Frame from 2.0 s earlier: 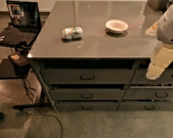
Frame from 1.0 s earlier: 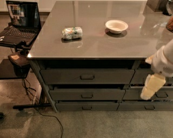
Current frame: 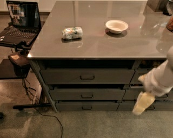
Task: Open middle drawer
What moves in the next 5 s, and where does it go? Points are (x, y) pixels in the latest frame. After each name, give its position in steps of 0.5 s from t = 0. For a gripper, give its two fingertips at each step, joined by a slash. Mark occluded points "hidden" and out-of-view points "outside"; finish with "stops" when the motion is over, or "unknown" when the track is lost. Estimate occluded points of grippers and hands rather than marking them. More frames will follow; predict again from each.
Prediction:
robot gripper with yellow fingers: (139, 79)/(136, 113) (117, 105)/(114, 132) (110, 114)/(104, 137) (109, 113)/(102, 137) (108, 110)/(98, 137) (107, 107)/(95, 137) (102, 103)/(91, 134) (100, 100)/(89, 132) (101, 97)/(90, 126) (104, 92)/(91, 119) (105, 91)/(92, 116)

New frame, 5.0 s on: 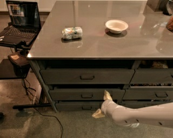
robot gripper with yellow fingers: (105, 91)/(92, 116) (108, 86)/(95, 110) (108, 84)/(96, 105) (107, 84)/(97, 101) (106, 84)/(97, 99) (105, 84)/(97, 98) (104, 84)/(97, 97) (104, 86)/(98, 96) (103, 87)/(99, 96) (103, 87)/(99, 96) (104, 88)/(99, 96)

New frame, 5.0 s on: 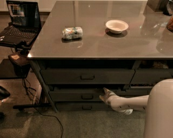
robot gripper with yellow fingers: (104, 88)/(99, 96) (104, 88)/(100, 96) (104, 89)/(100, 96) (105, 89)/(101, 97) (105, 90)/(102, 97) (105, 90)/(102, 96) (105, 90)/(102, 96) (105, 90)/(102, 97) (105, 91)/(102, 98) stops

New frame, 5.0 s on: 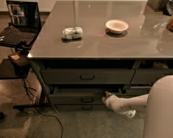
robot gripper with yellow fingers: (106, 92)/(103, 98) (106, 92)/(103, 99) (106, 93)/(103, 100) (106, 94)/(104, 100) (106, 94)/(104, 101) (106, 95)/(104, 101) (106, 95)/(104, 102) (107, 96)/(104, 102) (107, 96)/(105, 103) (107, 98)/(104, 104) (107, 98)/(104, 105)

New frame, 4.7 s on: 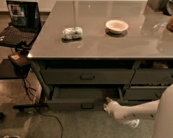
dark gray drawer with metal handle: (88, 98) (88, 99) (88, 99) (88, 99) (88, 100) (88, 100) (88, 101) (88, 102) (88, 103) stops
robot gripper with yellow fingers: (107, 98)/(104, 104) (107, 98)/(105, 105) (107, 99)/(105, 106) (107, 100)/(105, 107) (107, 101)/(105, 108) (108, 103)/(105, 109) (108, 104)/(105, 111) (108, 106)/(105, 113) (109, 108)/(105, 115) (109, 108)/(106, 115) (109, 109)/(106, 116)

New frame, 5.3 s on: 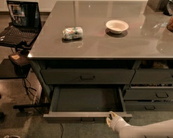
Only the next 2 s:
robot gripper with yellow fingers: (110, 112)/(107, 118) (110, 113)/(108, 118) (111, 116)/(109, 117) (110, 117)/(108, 120) (110, 117)/(108, 120)

